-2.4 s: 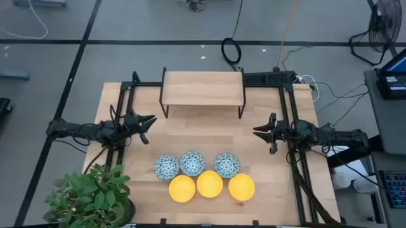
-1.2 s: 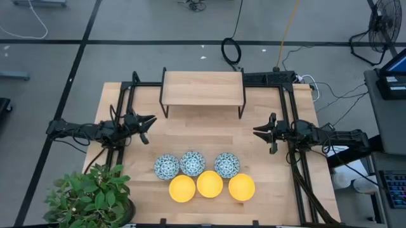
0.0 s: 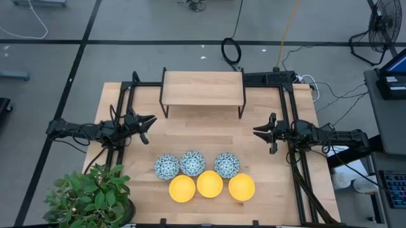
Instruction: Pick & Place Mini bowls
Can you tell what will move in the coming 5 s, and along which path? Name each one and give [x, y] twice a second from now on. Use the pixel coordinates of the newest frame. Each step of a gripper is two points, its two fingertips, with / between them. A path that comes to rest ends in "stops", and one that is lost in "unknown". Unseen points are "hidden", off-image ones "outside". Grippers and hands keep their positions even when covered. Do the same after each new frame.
robot's right gripper: [252, 135]/[252, 132] [252, 135]/[252, 132] [257, 130]/[256, 128] [264, 131]/[262, 129] [251, 155]/[248, 145] [233, 158]/[237, 150] [236, 154]/[241, 148] [237, 157]/[242, 151] [232, 161]/[236, 154] [236, 159]/[240, 153] [235, 160]/[240, 154]

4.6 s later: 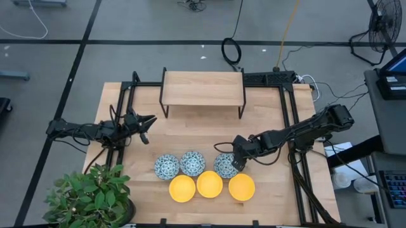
blue patterned bowl: [226, 165] [226, 165] [228, 165] [232, 163] [228, 161] [228, 151] [220, 124] [218, 95] [226, 84] [229, 84] [230, 83]
robot's right gripper: [235, 159]/[240, 153] [235, 160]/[240, 154] [236, 160]/[239, 156] [237, 154]/[237, 153] [234, 149]/[234, 149] [232, 140]/[232, 140] [226, 113]/[226, 113] [226, 79]/[226, 79] [237, 76]/[237, 76] [239, 79]/[239, 79] [239, 79]/[239, 79]

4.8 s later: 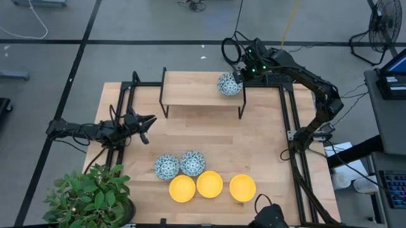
robot's right gripper: [239, 79]/[239, 79] [239, 79]/[240, 78] [240, 73]/[243, 72] [240, 73]/[243, 71] [232, 94]/[234, 91] [230, 123]/[230, 119] [236, 159]/[235, 154] [247, 177]/[249, 169] [251, 183]/[254, 176] [249, 184]/[253, 177] [253, 184]/[254, 182]

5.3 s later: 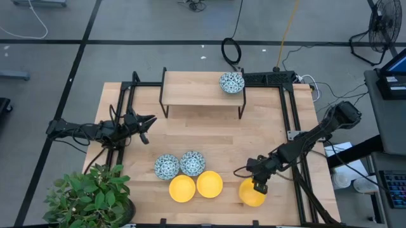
yellow bowl: [252, 193] [244, 183] [232, 146] [226, 109] [208, 107] [207, 96] [201, 95] [196, 95] [190, 94] [188, 88] [186, 82]
robot's left gripper: [155, 116]/[157, 118] [155, 116]/[157, 118] [156, 121]/[156, 124] [154, 113]/[155, 116] [176, 117]/[177, 120] [188, 102]/[194, 111] [193, 95]/[200, 106] [191, 94]/[193, 97] [180, 87]/[180, 88] [155, 68]/[155, 68] [167, 67]/[167, 67]
robot's right gripper: [253, 183]/[253, 183] [242, 171]/[242, 171] [235, 132]/[235, 132] [235, 102]/[235, 102] [217, 99]/[217, 99] [216, 90]/[216, 90] [212, 92]/[212, 92] [212, 92]/[212, 92] [208, 100]/[211, 96] [217, 109]/[219, 103] [232, 110]/[234, 105]

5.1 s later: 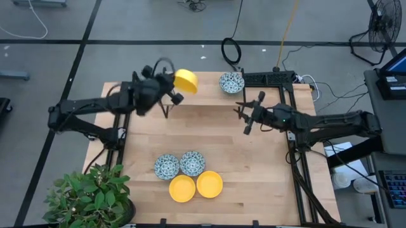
yellow bowl: [185, 81] [177, 78] [175, 80] [176, 80] [176, 77] stops
robot's left gripper: [175, 71]/[175, 71] [166, 67]/[166, 67] [169, 77]/[169, 77] [167, 75]/[167, 75] [168, 72]/[168, 72] [166, 68]/[170, 72] [163, 64]/[167, 70] [158, 100]/[160, 106] [149, 133]/[155, 137] [151, 151]/[156, 154] [155, 157]/[160, 160]

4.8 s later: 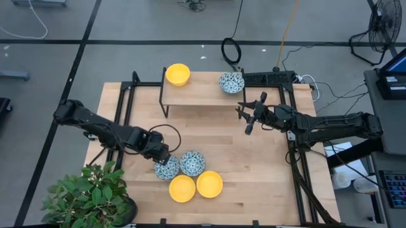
blue patterned bowl: [167, 167] [167, 167] [167, 167] [163, 164] [159, 162] stops
robot's left gripper: [154, 155]/[159, 157] [155, 159]/[160, 162] [153, 162]/[158, 164] [146, 154]/[152, 155] [145, 157]/[151, 158] stops

